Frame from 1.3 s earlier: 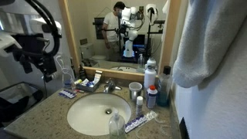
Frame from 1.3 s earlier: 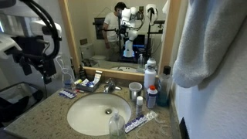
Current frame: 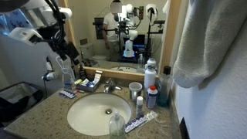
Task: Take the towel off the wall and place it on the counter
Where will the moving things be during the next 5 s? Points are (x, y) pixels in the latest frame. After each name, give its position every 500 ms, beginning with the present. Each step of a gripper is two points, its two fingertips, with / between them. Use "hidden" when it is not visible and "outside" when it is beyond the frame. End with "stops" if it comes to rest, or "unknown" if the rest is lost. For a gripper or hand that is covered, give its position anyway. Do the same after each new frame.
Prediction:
light grey hand towel: (207, 31) (207, 31) (207, 31) (207, 31) (207, 31) (207, 31) (207, 31) (208, 32) (208, 27) (179, 18) (129, 15)
gripper: (78, 63)/(66, 59) (104, 44)/(95, 43) (124, 13)/(117, 17) outside outside outside outside outside outside outside outside

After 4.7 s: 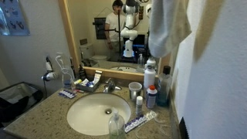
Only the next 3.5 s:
light grey hand towel: (169, 15) (111, 16) (78, 26) (58, 42) (41, 63) (26, 86) (26, 96) (38, 116)
gripper: outside outside outside (60, 16)/(59, 16) (40, 37)/(39, 37) (29, 60)/(27, 60) (27, 70)/(25, 70) (34, 70)/(24, 69)

